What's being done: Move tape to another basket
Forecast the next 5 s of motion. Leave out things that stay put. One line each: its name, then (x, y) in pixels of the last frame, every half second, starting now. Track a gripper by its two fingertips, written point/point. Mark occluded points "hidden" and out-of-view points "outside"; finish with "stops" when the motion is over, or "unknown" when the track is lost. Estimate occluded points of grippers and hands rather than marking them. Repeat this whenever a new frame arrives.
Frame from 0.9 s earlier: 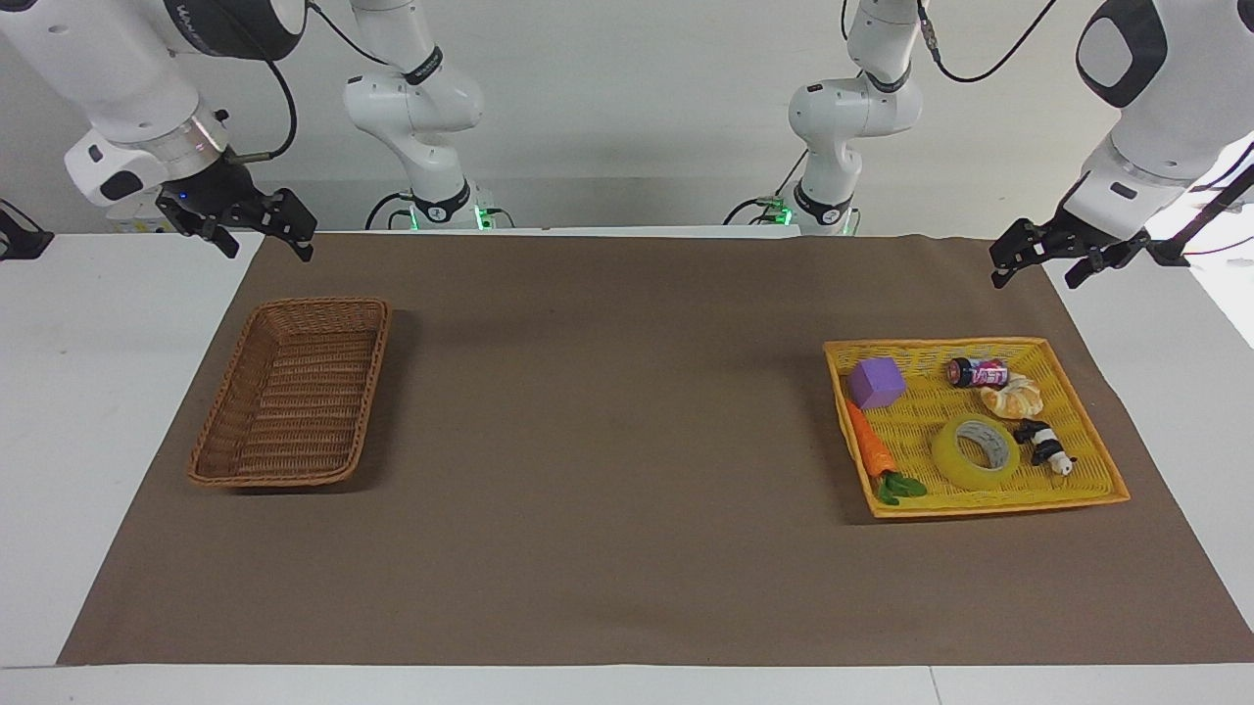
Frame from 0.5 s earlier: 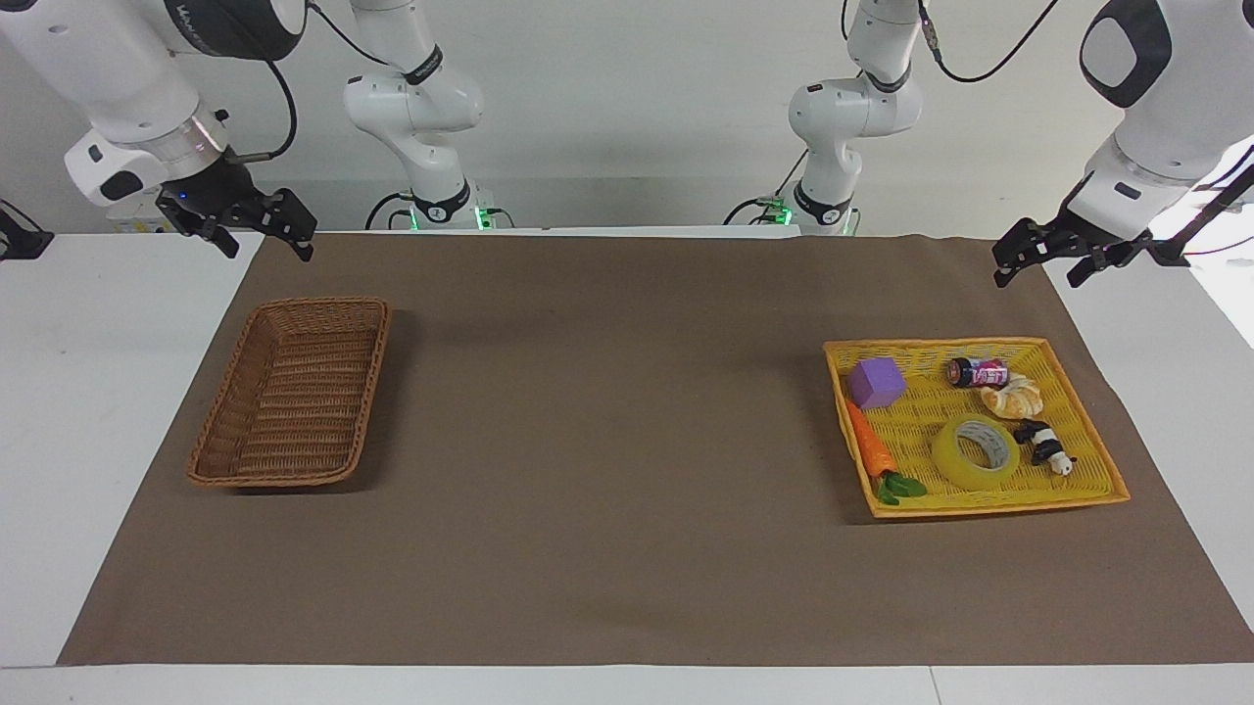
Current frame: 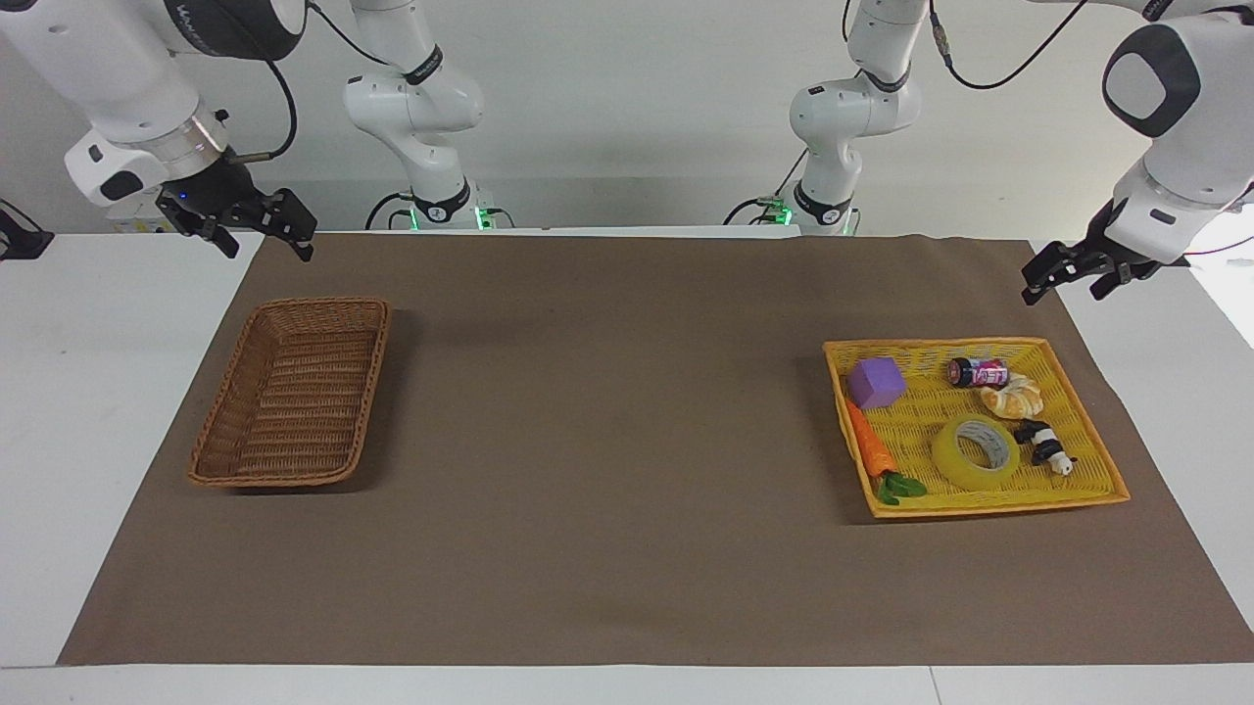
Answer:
yellow tape roll: (976, 452) (976, 452) (976, 452) (973, 450) (941, 441) (849, 430) (772, 415) (735, 398) (728, 393) (703, 378) (689, 370)
robot's left gripper: (1031, 299)/(1095, 293) (1016, 408)/(1069, 401) (1002, 442)/(1043, 435) (969, 451)/(1004, 446) (985, 445)/(996, 442) (918, 447)/(928, 443) (770, 412)/(782, 408) (752, 405)/(764, 401) (750, 402)/(762, 398) (711, 382)/(724, 380) (706, 377)/(719, 375)
robot's right gripper: (236, 252)/(305, 255) (236, 252)/(305, 255) (236, 252)/(305, 255) (236, 252)/(305, 255) (236, 252)/(305, 255) (237, 252)/(306, 255) (295, 277)/(361, 267) (464, 347)/(502, 320) (596, 398)/(620, 377) (658, 395)/(687, 377) (662, 394)/(689, 378)

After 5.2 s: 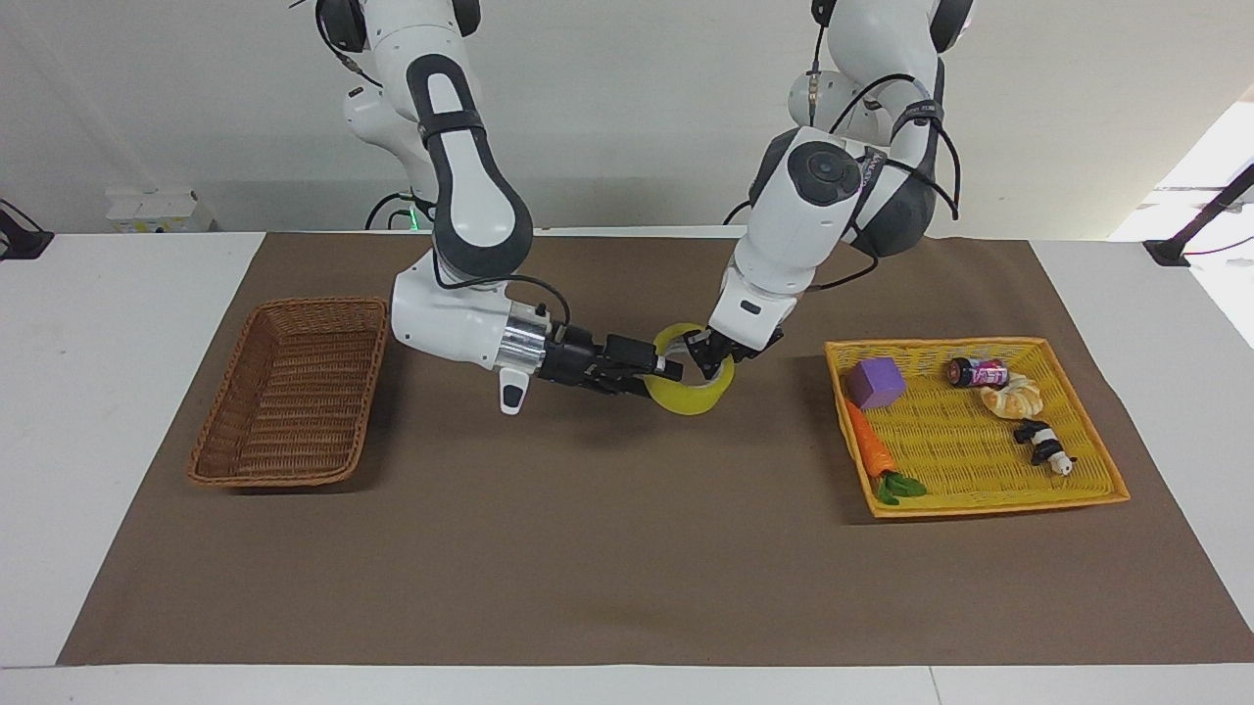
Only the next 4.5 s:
yellow tape roll: (688, 370) (688, 366) (685, 370) (608, 385) (423, 376) (313, 360) (307, 363) (294, 386) (282, 398) (282, 398)
robot's left gripper: (706, 377)/(719, 375) (706, 374)/(718, 372) (700, 371)/(720, 367) (786, 343)/(842, 327) (1024, 338)/(1070, 317) (1082, 333)/(1120, 308) (1089, 327)/(1132, 299) (1083, 280)/(1133, 253) (1071, 274)/(1122, 249) (1048, 274)/(1102, 251)
robot's right gripper: (654, 390)/(679, 373) (661, 385)/(676, 373) (657, 379)/(672, 366) (608, 388)/(623, 375) (385, 397)/(396, 381) (261, 357)/(272, 337) (288, 372)/(300, 353) (255, 387)/(286, 355) (184, 356)/(244, 327) (222, 265)/(292, 259)

